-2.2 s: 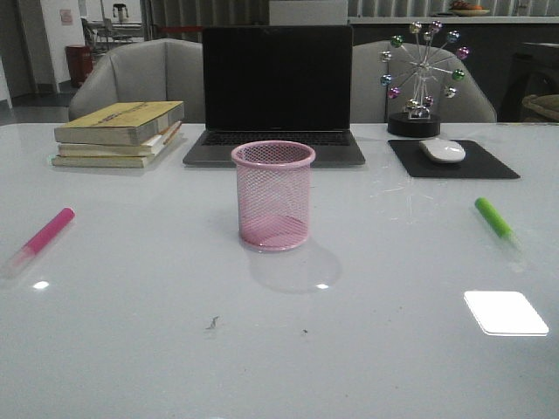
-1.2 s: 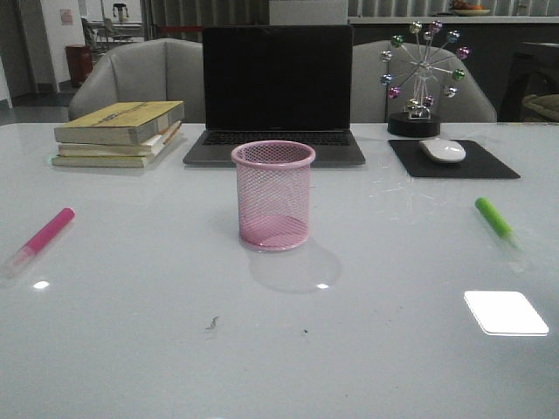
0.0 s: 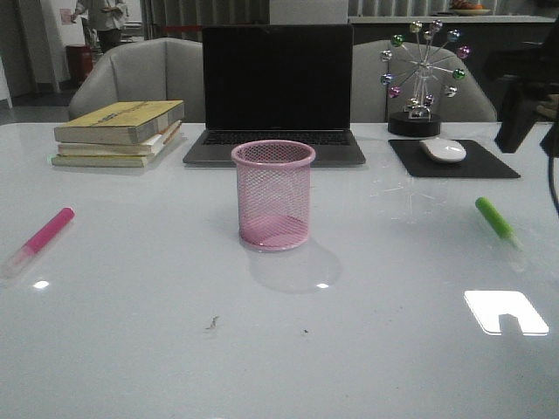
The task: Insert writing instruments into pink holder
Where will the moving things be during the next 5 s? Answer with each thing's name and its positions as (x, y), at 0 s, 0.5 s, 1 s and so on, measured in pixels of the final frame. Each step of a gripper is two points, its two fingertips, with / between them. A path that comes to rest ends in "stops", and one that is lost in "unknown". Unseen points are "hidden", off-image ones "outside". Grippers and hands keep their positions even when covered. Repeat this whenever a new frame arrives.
green highlighter pen: (499, 227) (499, 227) (499, 227) (500, 227) (502, 226) (476, 182) (414, 62) hidden (290, 26) (278, 75) (273, 101)
robot's right gripper: (510, 149)/(553, 154) (481, 173)/(520, 176) (478, 193)/(517, 195) (476, 225)/(512, 226) (482, 230)/(509, 229) (468, 213)/(491, 215) (385, 44)/(405, 43) outside outside (264, 64)/(287, 63) (263, 106)/(285, 104)

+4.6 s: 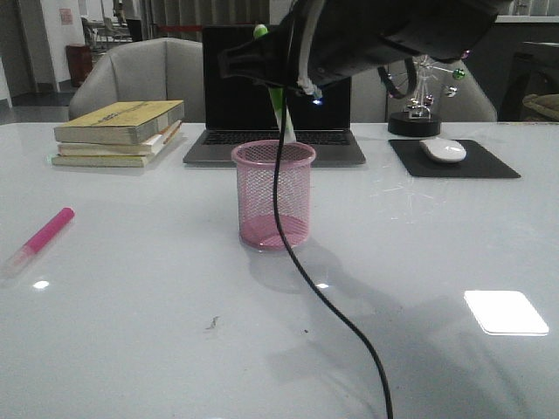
green highlighter pen: (275, 86) (272, 105) (269, 135) (266, 182) stops
robot's right gripper: (263, 77)/(286, 76) (263, 110)/(285, 108) (256, 97)/(286, 93) (259, 40)/(291, 34) outside outside outside outside outside outside outside

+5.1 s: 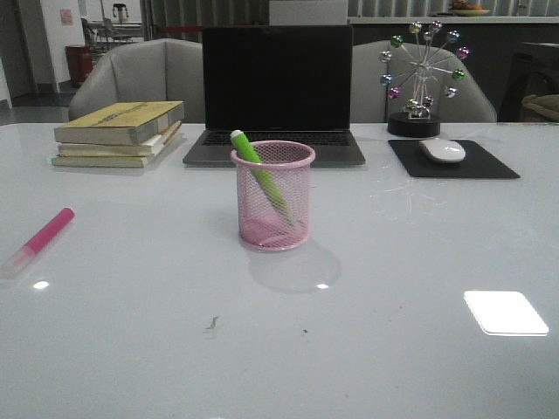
robot's left gripper: outside outside outside outside outside/(30, 125) (28, 196)/(67, 195) (30, 225)/(68, 226) (34, 232)/(69, 233) (35, 230)/(69, 231) (34, 230)/(68, 231) (35, 236)/(68, 237)

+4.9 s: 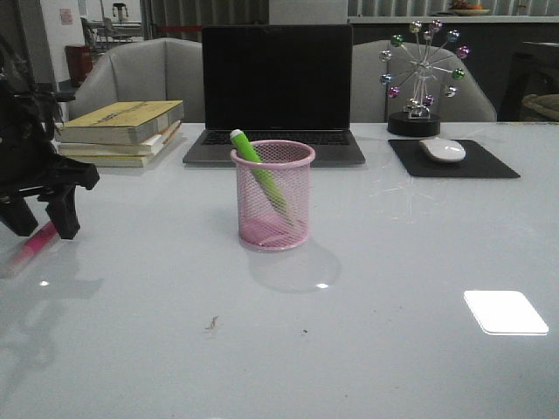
pink highlighter pen: (38, 242) (35, 241) (47, 231) (85, 164) (173, 52) (250, 2) (268, 32) (265, 74) (273, 91) (288, 169) (285, 178)
robot's left gripper: (35, 232)/(68, 232) (38, 237)/(67, 238) (48, 237)/(65, 237) (88, 147)/(104, 145) (179, 29)/(194, 27) outside (275, 10)/(292, 7) (259, 58)/(276, 56) (282, 67)/(299, 65) (284, 124)/(310, 125) (280, 64)/(308, 64)

